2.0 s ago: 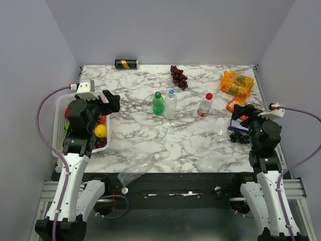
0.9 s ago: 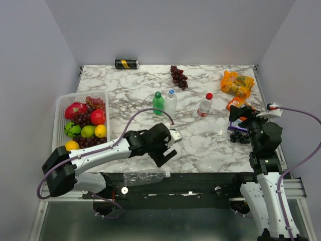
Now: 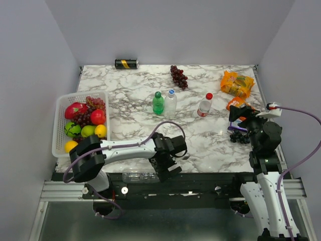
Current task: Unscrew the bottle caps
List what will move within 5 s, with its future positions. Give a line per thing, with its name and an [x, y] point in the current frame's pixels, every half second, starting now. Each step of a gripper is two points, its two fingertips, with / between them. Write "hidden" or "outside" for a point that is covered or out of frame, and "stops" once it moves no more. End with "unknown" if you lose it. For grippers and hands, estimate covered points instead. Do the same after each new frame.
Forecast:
clear plastic bottle: [144, 176] [142, 176] [153, 155] [164, 129] [166, 129] [167, 129] [168, 129] [168, 129] [168, 129] [169, 130] [173, 133]
robot's left gripper: [154, 167]/[162, 182] [152, 167]/[157, 179] [166, 143]/[173, 154] [170, 121]/[175, 130] [174, 125]/[179, 134] [174, 126]/[178, 134] [174, 126]/[179, 134] [174, 126]/[179, 134] [174, 125]/[179, 136] [177, 128]/[183, 143] [175, 130]/[182, 144]
robot's right gripper: [232, 105]/[248, 110] [232, 105]/[248, 110] [224, 104]/[236, 103] [188, 122]/[194, 114] [177, 128]/[183, 121] [175, 125]/[181, 121] [175, 122]/[180, 118] [173, 124]/[178, 120] [173, 124]/[177, 121] [176, 122]/[180, 120] [180, 119]/[184, 117]

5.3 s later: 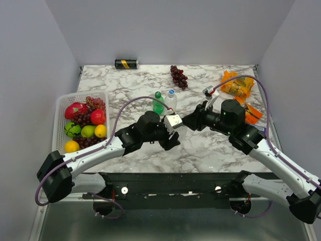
clear plastic bottle: [175, 135] [175, 144] [175, 150] [177, 138] [176, 135] [175, 133] [175, 140] [176, 154] [176, 148] [174, 136] [173, 132]
blue and white bottle cap: hidden hidden [185, 132] [186, 122] [184, 119] [183, 117] [183, 123] [186, 136] [187, 131] [185, 118] [183, 114]
robot's left gripper: [175, 132]/[180, 143] [178, 140]/[180, 151] [179, 148]/[177, 158] [176, 136]/[180, 146] [175, 133]/[180, 142] [174, 133]/[180, 142] [176, 137]/[180, 147] [180, 152]/[177, 162] [181, 145]/[180, 156] [174, 131]/[179, 140] [172, 130]/[178, 138]
robot's right gripper: [181, 119]/[184, 117] [182, 126]/[184, 122] [182, 134]/[183, 129] [183, 124]/[191, 114] [180, 121]/[187, 114] [179, 119]/[183, 115] [179, 123]/[181, 120] [184, 142]/[183, 136] [187, 147]/[185, 130] [185, 121]/[192, 115] [181, 119]/[188, 114]

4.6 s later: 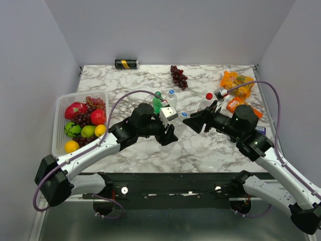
robot's left gripper: [173, 130]/[178, 139] [172, 129]/[177, 138] [171, 131]/[177, 139] [173, 132]/[178, 141] [173, 132]/[178, 141] [171, 131]/[177, 140] [170, 130]/[176, 139] [169, 131]/[176, 140] [170, 133]/[176, 142] [170, 134]/[176, 143] [173, 138]/[177, 147]
robot's right gripper: [184, 120]/[190, 115] [180, 119]/[187, 115] [178, 118]/[184, 115] [176, 118]/[181, 114] [178, 119]/[188, 114] [181, 121]/[188, 117] [180, 121]/[186, 117] [178, 121]/[184, 118] [176, 120]/[182, 117] [176, 120]/[181, 117] [176, 123]/[179, 120]

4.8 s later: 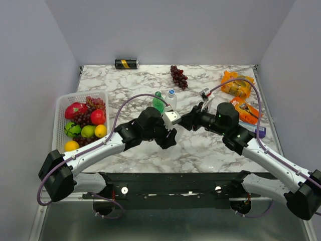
clear plastic bottle: [174, 133] [175, 146] [176, 145] [174, 136] [172, 133] [172, 133] [173, 134] [175, 137] [178, 143] [180, 151] [179, 147]
blue and white bottle cap: hidden [184, 132] [184, 126] [181, 118] [180, 115] [180, 114] [181, 115] [181, 117] [184, 121] [188, 127] [187, 125]
robot's left gripper: [171, 135]/[176, 143] [177, 146]/[178, 155] [178, 143]/[178, 152] [174, 134]/[178, 142] [171, 132]/[176, 140] [171, 132]/[176, 140] [173, 133]/[177, 141] [174, 135]/[178, 143] [180, 141]/[181, 150] [184, 148]/[182, 157] [183, 146]/[182, 156]
robot's right gripper: [176, 120]/[179, 118] [178, 134]/[179, 128] [178, 136]/[182, 121] [182, 120]/[187, 115] [180, 119]/[185, 115] [177, 121]/[181, 117] [176, 121]/[181, 117] [175, 120]/[178, 117] [178, 125]/[179, 120] [184, 131]/[183, 125] [186, 133]/[185, 119]

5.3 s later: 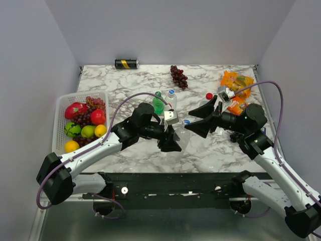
clear plastic bottle: [179, 142] [175, 134] [174, 134] [175, 134] [175, 136] [175, 135] [172, 134] [146, 117] [105, 89] [107, 89] [108, 89]
blue and white bottle cap: [186, 122] [182, 115] [181, 115] [181, 116] [181, 116] hidden hidden hidden hidden hidden hidden
robot's left gripper: [180, 140]/[182, 149] [174, 133]/[178, 142] [173, 132]/[177, 140] [173, 132]/[178, 141] [173, 134]/[178, 143] [174, 133]/[179, 142] [174, 133]/[179, 142] [146, 107]/[155, 115] [102, 95]/[114, 96] [107, 96]/[118, 97] [105, 94]/[117, 95]
robot's right gripper: [185, 124]/[189, 112] [181, 120]/[187, 113] [179, 121]/[185, 114] [175, 121]/[180, 114] [173, 119]/[176, 115] [177, 115]/[180, 112] [187, 109]/[191, 106] [179, 114]/[184, 112] [135, 143]/[139, 138] [121, 144]/[125, 141] [121, 135]/[125, 131]

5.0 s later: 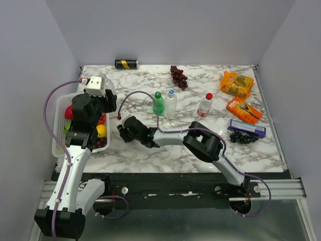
clear plastic bottle: [108, 89] [108, 89] [111, 93] [140, 104] [155, 119] [156, 122] [156, 120] [149, 116] [137, 111] [127, 106] [127, 106]
robot's left gripper: [105, 94]/[117, 95] [105, 92]/[116, 94] [107, 94]/[118, 96] [137, 104]/[145, 109] [154, 116]/[159, 124] [155, 119]/[161, 127] [153, 116]/[161, 130] [125, 101]/[140, 112] [78, 101]/[98, 98] stops
robot's right gripper: [121, 135]/[125, 131] [118, 133]/[129, 126] [126, 136]/[137, 127] [164, 111]/[174, 106] [161, 107]/[170, 101] [157, 109]/[164, 105] [158, 106]/[160, 104] [160, 102]/[163, 100] [136, 98]/[139, 96] [124, 95]/[127, 92] [124, 99]/[127, 97]

